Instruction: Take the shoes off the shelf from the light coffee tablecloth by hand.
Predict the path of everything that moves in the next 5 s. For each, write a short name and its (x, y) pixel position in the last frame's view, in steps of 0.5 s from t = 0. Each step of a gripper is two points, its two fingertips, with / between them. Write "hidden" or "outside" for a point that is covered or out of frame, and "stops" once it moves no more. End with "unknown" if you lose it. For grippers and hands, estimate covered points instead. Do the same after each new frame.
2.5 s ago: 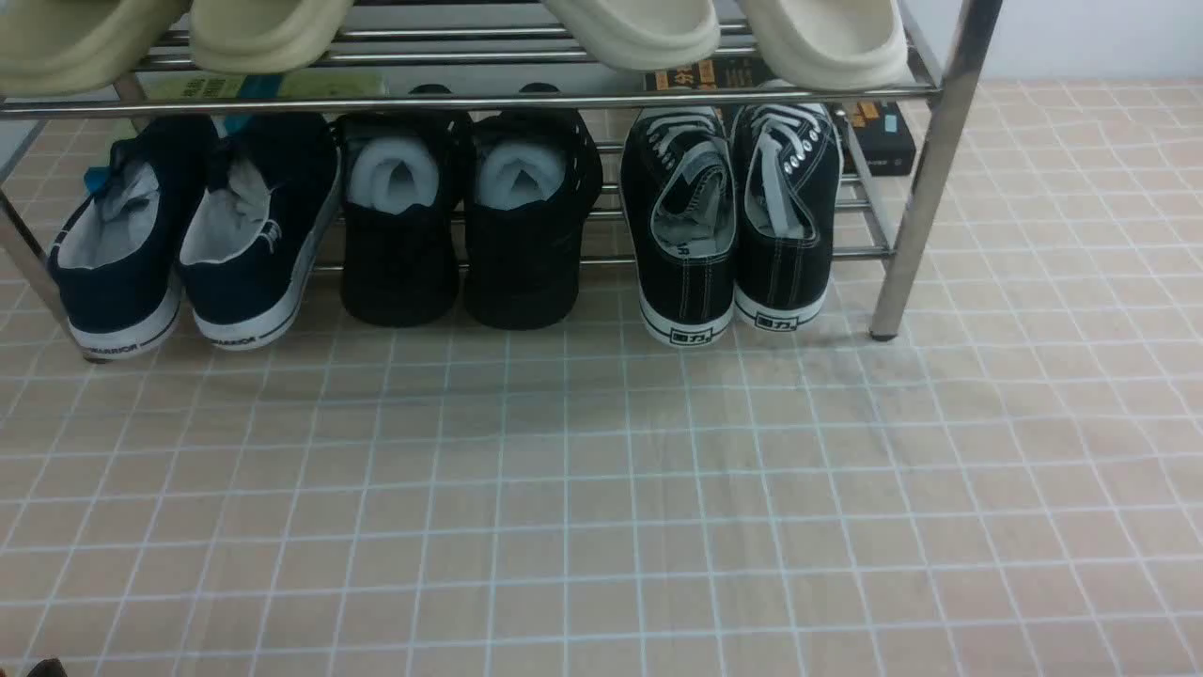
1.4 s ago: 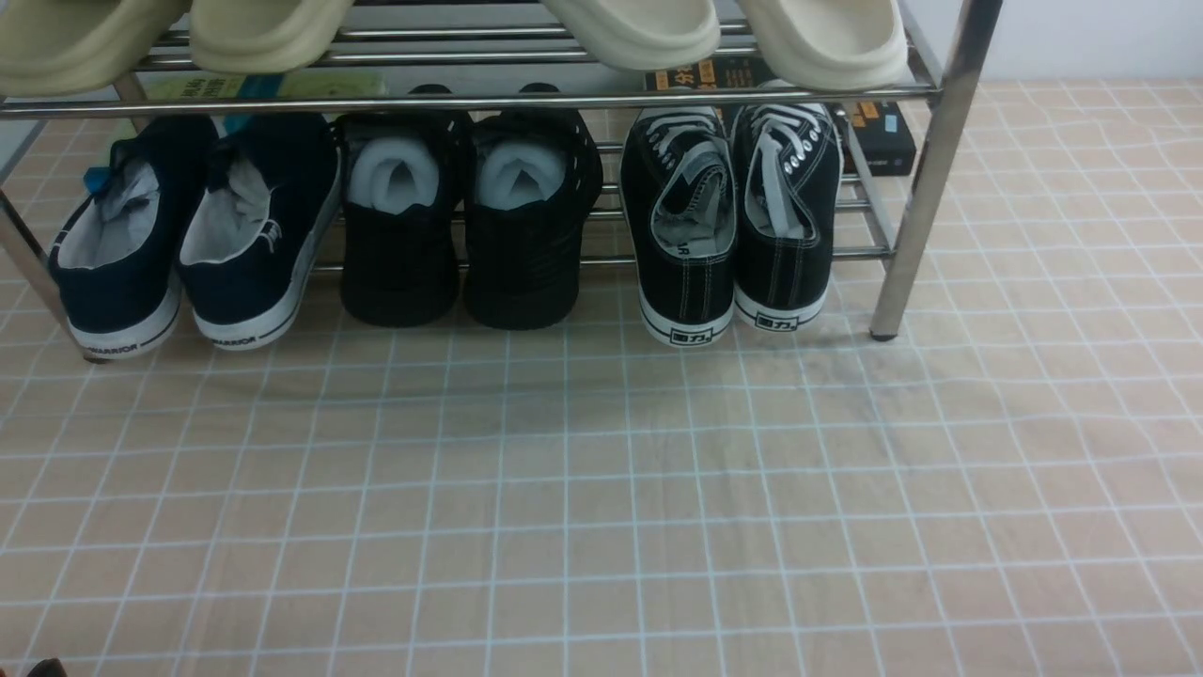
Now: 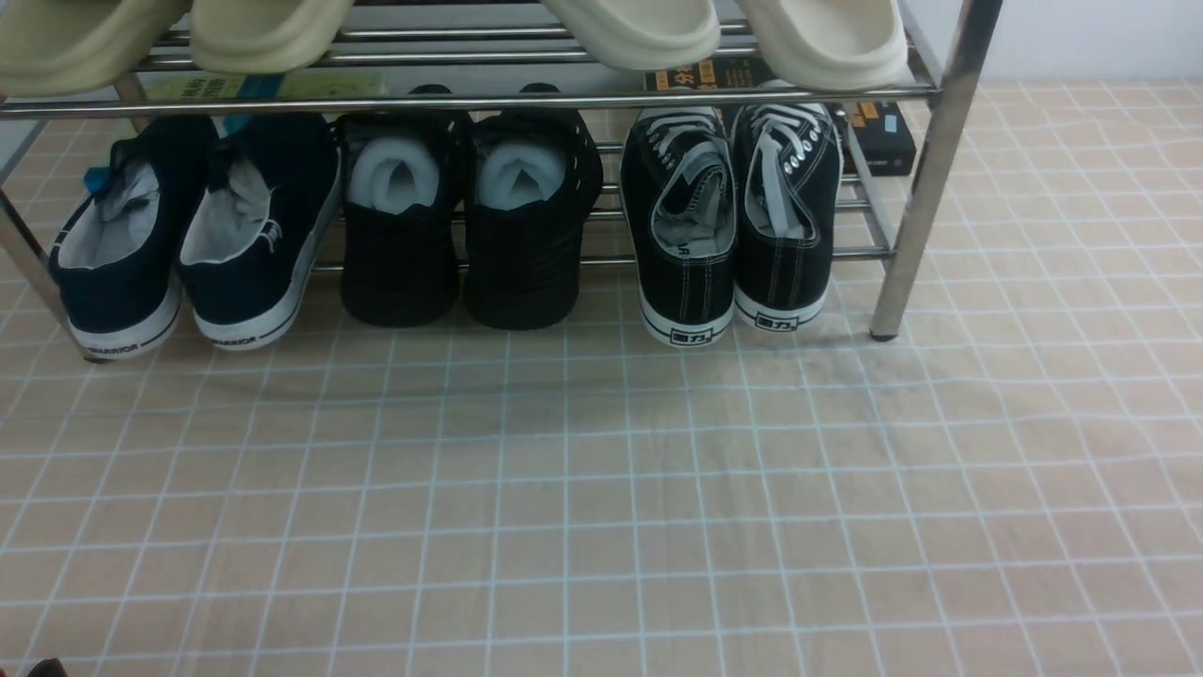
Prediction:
black canvas sneaker with white laces: (679, 224) (679, 224) (679, 224) (679, 224) (680, 225) (697, 222) (738, 211) (686, 549) (699, 449) (662, 438) (630, 448)
robot's right gripper: outside (1107, 544)/(1113, 545) (772, 349)/(802, 343) (632, 230)/(684, 218) (627, 257)/(655, 248) (654, 220)/(657, 219) (691, 160)/(695, 159) (643, 550)/(647, 548) (641, 453)/(645, 452) (616, 443)/(620, 441) (569, 465)/(584, 463)

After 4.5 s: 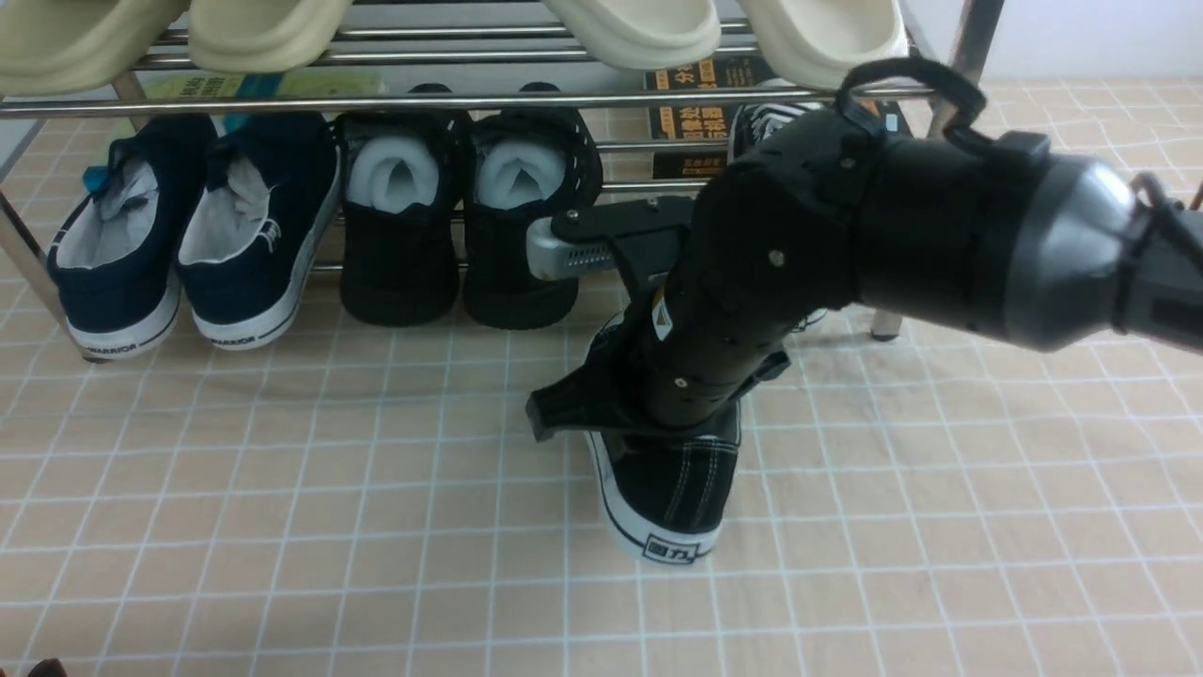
black canvas sneaker with white laces: (662, 438) (630, 448) (626, 464) stops
black canvas sneaker with white laces: (786, 211) (786, 211) (786, 211) (786, 211) (786, 211) (796, 255) (822, 367) (833, 391) (795, 429) (773, 439) (770, 444)
robot's right gripper: (616, 443)/(620, 441) (569, 465)/(584, 463) (588, 346)/(642, 332) (756, 207)/(762, 205) (737, 247)/(784, 229) (776, 276)/(779, 275) (780, 376)/(784, 374) (810, 428)/(815, 426) (739, 469)/(745, 468) (720, 495)/(726, 494) (708, 497)/(731, 494)

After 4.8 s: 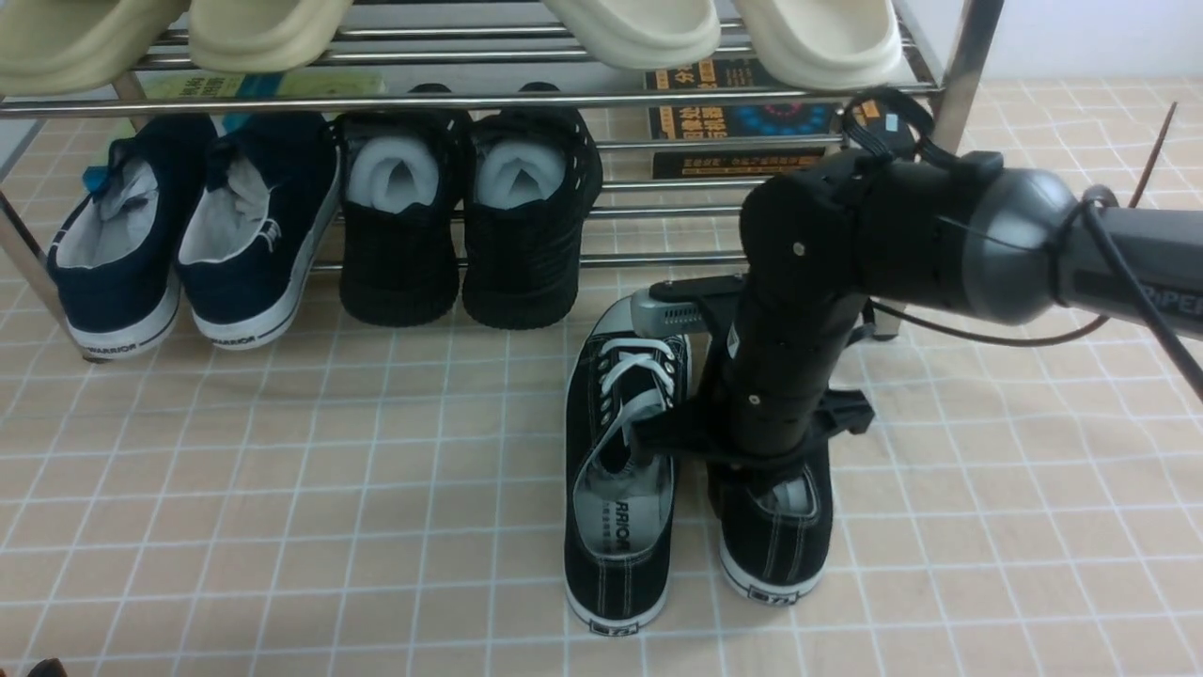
robot's left gripper: outside outside outside outside outside/(86, 666) outside/(58, 669) outside/(6, 669) outside/(0, 669) outside outside outside
robot's right gripper: (717, 507)/(726, 505) (678, 448)/(733, 436) (807, 333)/(829, 323) (1199, 474)/(1199, 474) (1194, 556)/(1194, 556) (1148, 605)/(1149, 604) (1155, 612)/(1158, 609) outside outside stops

